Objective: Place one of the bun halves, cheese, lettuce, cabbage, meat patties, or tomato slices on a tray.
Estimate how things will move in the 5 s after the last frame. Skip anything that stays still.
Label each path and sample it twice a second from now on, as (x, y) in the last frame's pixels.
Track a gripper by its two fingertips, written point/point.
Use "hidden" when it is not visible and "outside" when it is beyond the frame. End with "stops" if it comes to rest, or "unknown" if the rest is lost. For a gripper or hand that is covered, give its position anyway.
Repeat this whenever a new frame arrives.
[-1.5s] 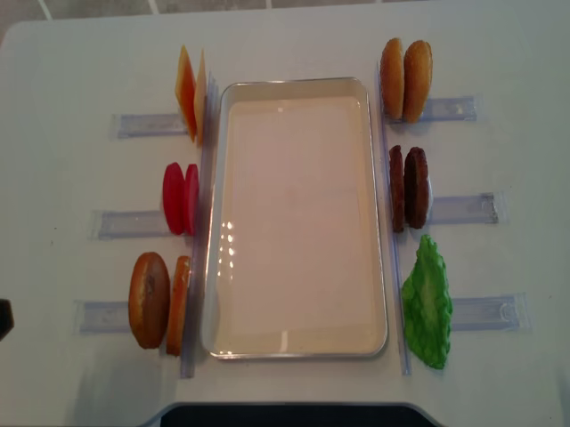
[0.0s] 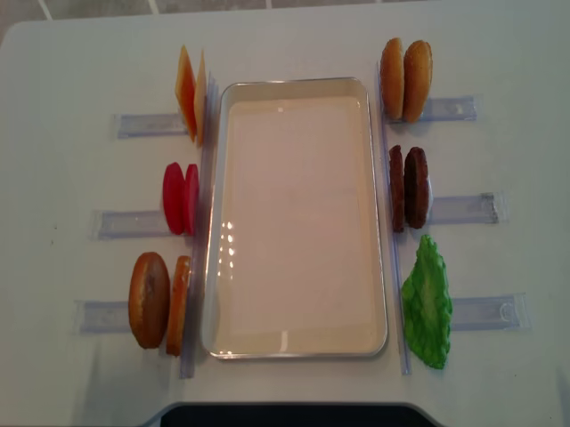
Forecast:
black robot gripper: outside outside outside (20, 341)/(19, 343) (23, 338)/(21, 341) (23, 338)/(21, 341) (23, 338)/(21, 341) (23, 338)/(21, 341) (22, 337)/(20, 340) (13, 307)/(11, 309) (35, 244)/(33, 247)

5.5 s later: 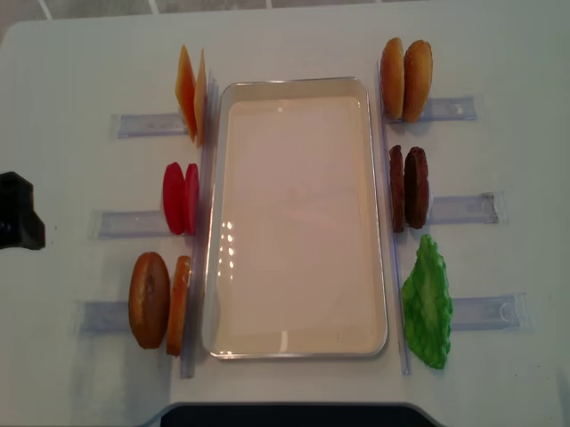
black robot gripper: (43, 235)/(41, 238) (56, 230)/(54, 232) (61, 229)/(59, 231) (64, 228)/(62, 231) (59, 230)/(58, 232) (66, 234)/(61, 237) (97, 243)/(79, 247) (140, 261)/(102, 268) (177, 283)/(129, 290) (196, 287)/(143, 289) (212, 291)/(157, 291)

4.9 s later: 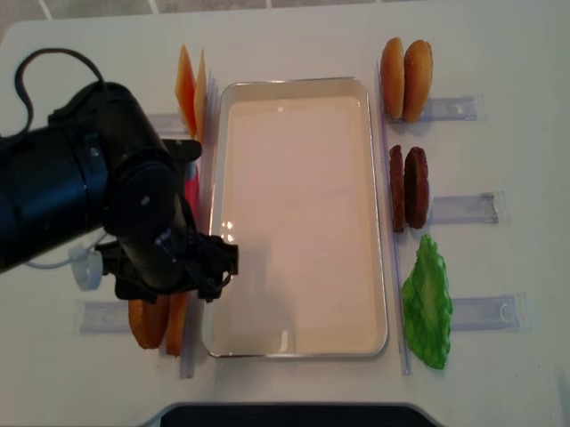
toasted bun half: (178, 305) (178, 305) (178, 305) (178, 306) (177, 308) (176, 309) (160, 288) (145, 267) (170, 256) (205, 248) (246, 253)
black robot gripper: (212, 290)/(157, 290) (215, 296)/(159, 296) (215, 299)/(160, 297) (209, 299)/(164, 297) (199, 298)/(169, 297) (189, 297)/(174, 296) (170, 279)/(156, 279) (152, 261)/(138, 262) (174, 252)/(161, 254) (207, 245)/(193, 249) (244, 251)/(231, 254)

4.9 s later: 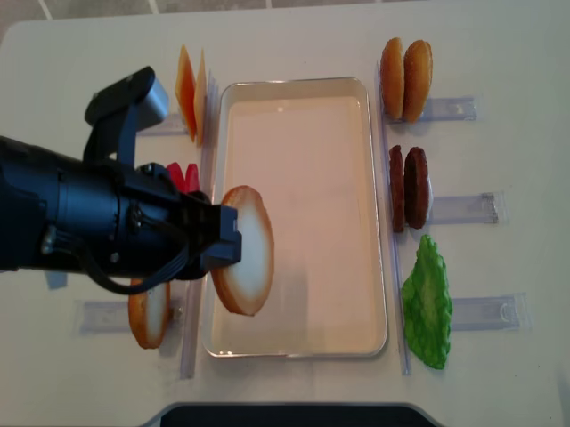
toasted bun half: (242, 250) (267, 271) (248, 289) (240, 274) (262, 251) (276, 227) (282, 251) (292, 266) (289, 260) (300, 251) (307, 256)
black robot gripper: (240, 247)/(227, 251) (264, 270)/(251, 272) (240, 294)/(232, 298) (232, 279)/(226, 283) (251, 255)/(246, 259) (264, 231)/(259, 237) (271, 252)/(265, 257) (280, 266)/(274, 270) (278, 258)/(272, 262) (291, 249)/(284, 254) (299, 252)/(292, 257)

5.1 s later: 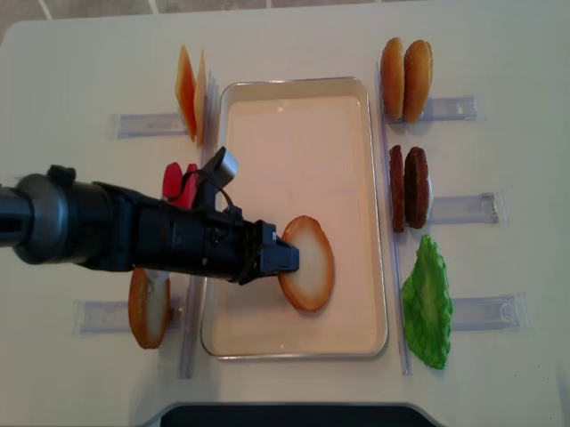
toasted bun half: (305, 263) (311, 268) (310, 269) (310, 269) (310, 269) (309, 269) (305, 271) (300, 273) stops
black robot gripper: (298, 259)/(291, 264) (302, 263)/(295, 268) (300, 263)/(293, 269) (300, 263)/(293, 269) (300, 263)/(293, 269) (299, 263)/(292, 269) (296, 264)/(285, 273) (300, 256)/(274, 279) (300, 257)/(271, 280) (295, 254)/(265, 276) (283, 246)/(251, 265)

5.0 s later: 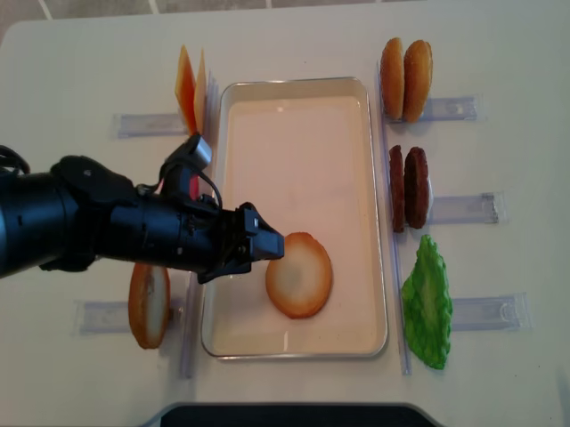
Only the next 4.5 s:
black robot gripper: (283, 246)/(251, 265) (263, 192)/(230, 212) (182, 187)/(159, 197) (128, 209)/(111, 212) (54, 203)/(49, 205) (34, 193)/(31, 195) outside outside outside (7, 360)/(4, 363)

